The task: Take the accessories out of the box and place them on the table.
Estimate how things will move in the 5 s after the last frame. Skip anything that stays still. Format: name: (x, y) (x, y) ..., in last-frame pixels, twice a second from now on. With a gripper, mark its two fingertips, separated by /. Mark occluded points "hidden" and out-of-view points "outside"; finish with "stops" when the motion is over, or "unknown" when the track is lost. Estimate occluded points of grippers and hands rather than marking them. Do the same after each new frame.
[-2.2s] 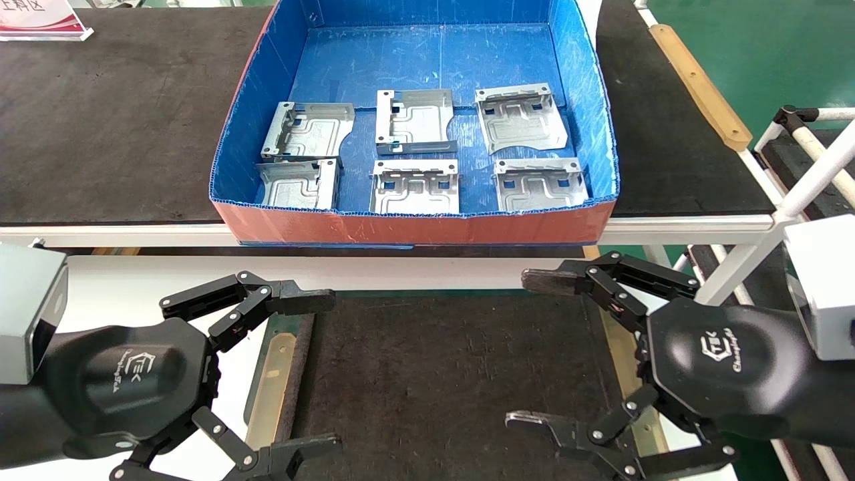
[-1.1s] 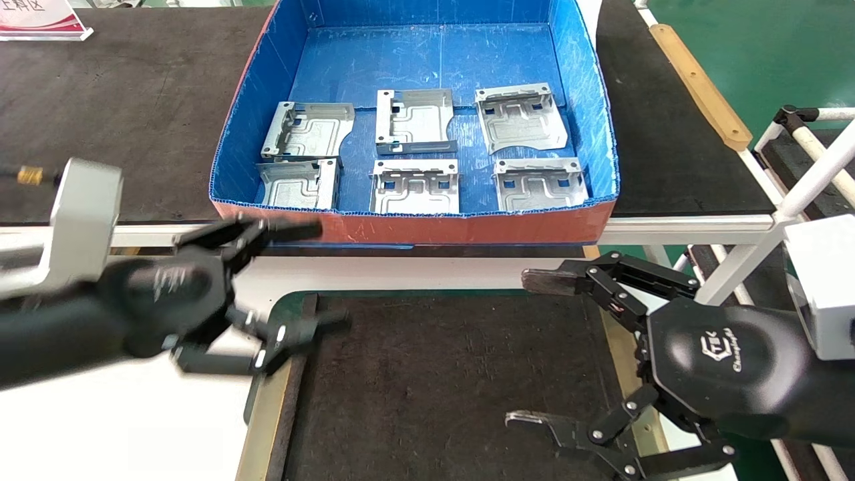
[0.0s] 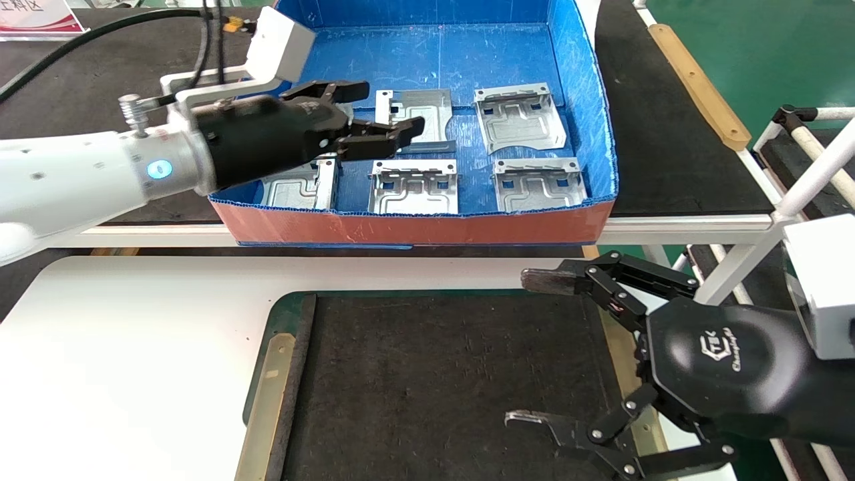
silver metal bracket: (414, 120) (414, 120) (414, 120) (414, 120) (415, 120) (419, 124) (421, 110) (441, 91) (438, 148) (396, 280) (372, 358)
robot's left gripper: (404, 116)/(361, 85) (413, 94)/(368, 70) (404, 114)/(361, 92) (404, 115)/(362, 93) (402, 112)/(368, 95) (395, 107)/(380, 99) (388, 90)/(381, 86) (411, 52)/(404, 47) (419, 96)/(414, 88) (385, 216)/(383, 206) (366, 306)/(364, 294)
robot's right gripper: (548, 400)/(553, 295) (548, 400)/(553, 295) (548, 400)/(553, 295) (548, 400)/(553, 295) (544, 393)/(548, 299) (533, 372)/(537, 313) (529, 350)/(530, 330) (529, 350)/(530, 331) (532, 368)/(535, 316) (542, 390)/(547, 300) (548, 399)/(553, 295)

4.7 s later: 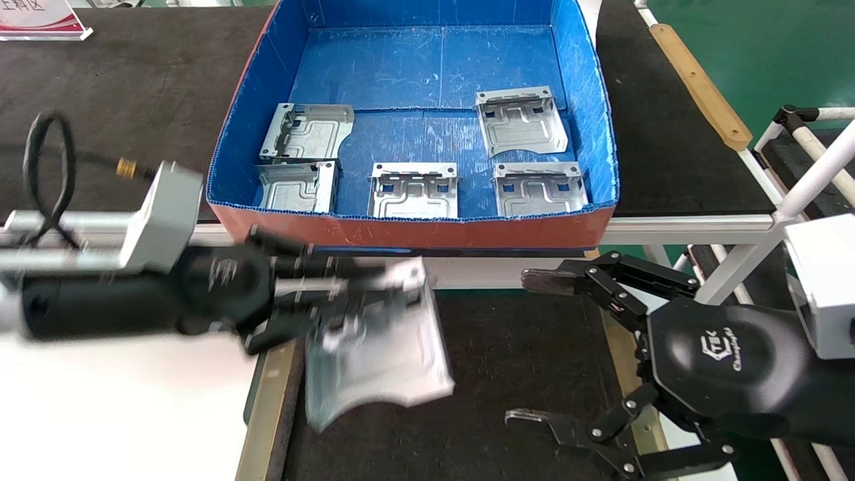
silver metal bracket: (375, 341) (370, 370) (421, 370) (472, 369) (517, 375) (540, 377) (545, 361) (549, 345) (553, 351) (556, 358) (554, 361)
robot's left gripper: (374, 265)/(372, 254) (366, 305)/(364, 293) (390, 299)/(389, 288) (458, 310)/(456, 300) (515, 325)/(513, 315) (533, 326)/(532, 317) (528, 303)/(527, 295) (543, 305)/(541, 297) (548, 319)/(547, 311) (550, 319)/(548, 311) (558, 330)/(557, 322)

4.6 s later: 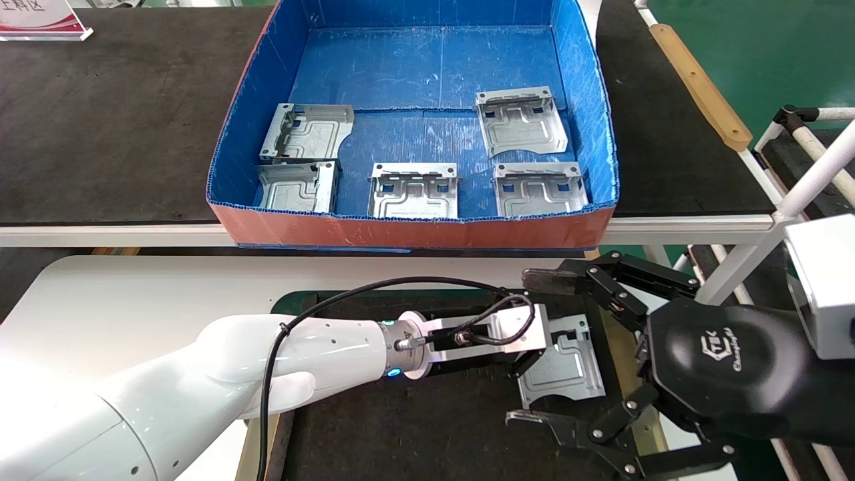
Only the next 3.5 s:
silver metal bracket: (557, 359) (553, 361) (549, 363) (545, 365) stops
robot's left gripper: (551, 320)/(550, 312) (560, 334)/(559, 325) (550, 334)/(549, 326) (543, 325)/(542, 317) (540, 327)/(538, 318) (541, 331)/(538, 313) (544, 341)/(533, 301) (530, 331)/(505, 275)

